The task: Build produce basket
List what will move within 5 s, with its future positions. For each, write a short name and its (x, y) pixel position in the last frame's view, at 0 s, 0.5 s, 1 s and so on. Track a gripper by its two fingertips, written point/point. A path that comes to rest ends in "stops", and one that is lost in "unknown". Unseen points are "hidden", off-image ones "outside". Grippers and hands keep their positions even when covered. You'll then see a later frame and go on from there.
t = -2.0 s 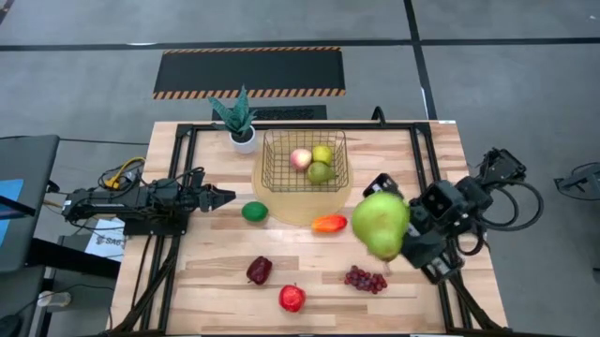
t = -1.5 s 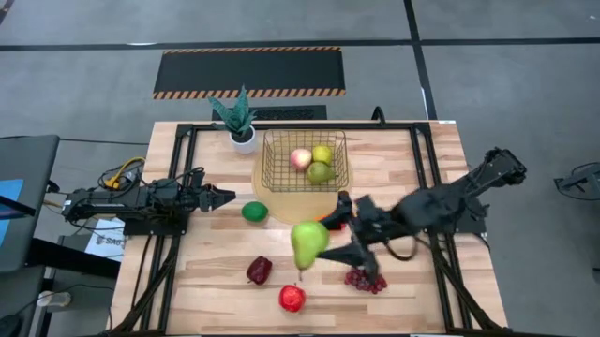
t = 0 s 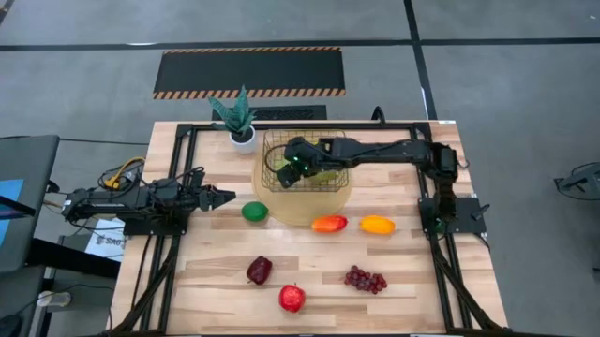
robot's right gripper: (284, 172)/(297, 164) (280, 163)/(287, 148) (280, 162)/(286, 146) (281, 163)/(286, 148) (280, 162)/(285, 147) (281, 164)/(286, 149) stops

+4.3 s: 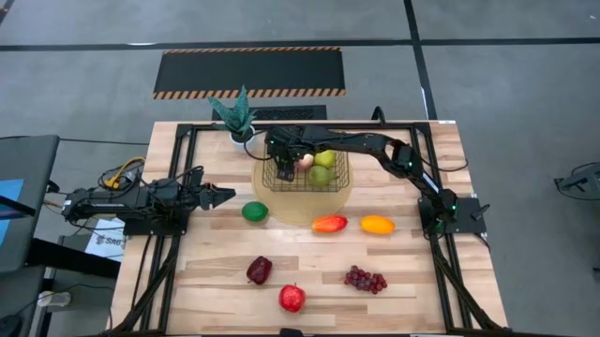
robot's right gripper: (281, 166)/(285, 151) (282, 168)/(286, 153) (285, 169)/(290, 150) (287, 160)/(293, 139) (307, 213)/(310, 188) (261, 265)/(256, 238) (255, 277)/(245, 255) (255, 279)/(242, 260) (261, 282)/(249, 264) (264, 282)/(252, 264) (265, 279)/(255, 259)

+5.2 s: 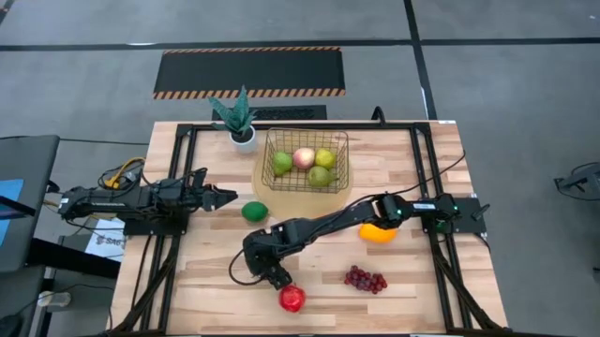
dark red apple: hidden hidden hidden (256, 234) (304, 214) (301, 203) (288, 192) (276, 180) (288, 175) (291, 170) (294, 172)
robot's right gripper: (270, 278)/(260, 258) (276, 274)/(265, 253) (271, 270)/(264, 251) (255, 250)/(248, 227) (324, 235)/(290, 198) (367, 271)/(327, 228) (295, 251)/(278, 221) (269, 192)/(277, 170) (282, 185)/(290, 168) (282, 176)/(289, 160) (280, 179)/(287, 164)

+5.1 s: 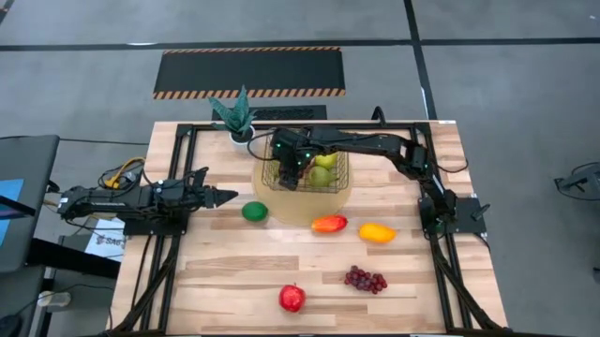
robot's right gripper: (282, 181)/(289, 165) (282, 186)/(288, 171) (284, 185)/(290, 170) (289, 189)/(293, 172) (289, 188)/(294, 170) (288, 186)/(293, 166) (295, 203)/(297, 180) (290, 283)/(284, 251) (287, 315)/(273, 288) (294, 316)/(279, 293) (298, 312)/(283, 289)

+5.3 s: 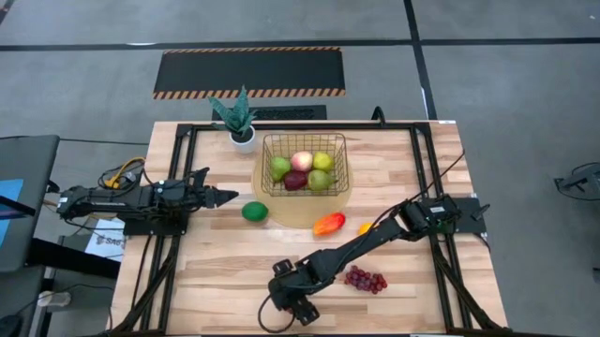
bright red apple: hidden (285, 283) (272, 251) (275, 203) (301, 164) (323, 129) (308, 136) (304, 150) (292, 152) (284, 157) (281, 168)
robot's right gripper: (296, 310)/(285, 288) (286, 298)/(278, 276) (270, 267)/(264, 242) (273, 213)/(268, 185) (317, 169)/(306, 135) (331, 139)/(327, 105) (301, 148)/(307, 119) (301, 166)/(301, 140) (286, 161)/(291, 137) (275, 164)/(284, 145) (272, 174)/(282, 157)

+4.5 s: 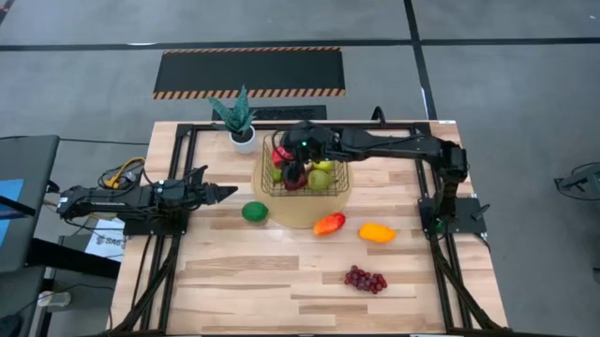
bright red apple: (284, 157) (281, 168) (278, 179) stops
robot's right gripper: (275, 164)/(284, 145) (272, 174)/(282, 157) (271, 184)/(280, 167) (272, 185)/(282, 167) (272, 186)/(283, 166) (267, 182)/(277, 162) (251, 209)/(256, 183) (239, 221)/(243, 196) (244, 219)/(249, 196) (242, 227)/(247, 201) (249, 229)/(257, 205)

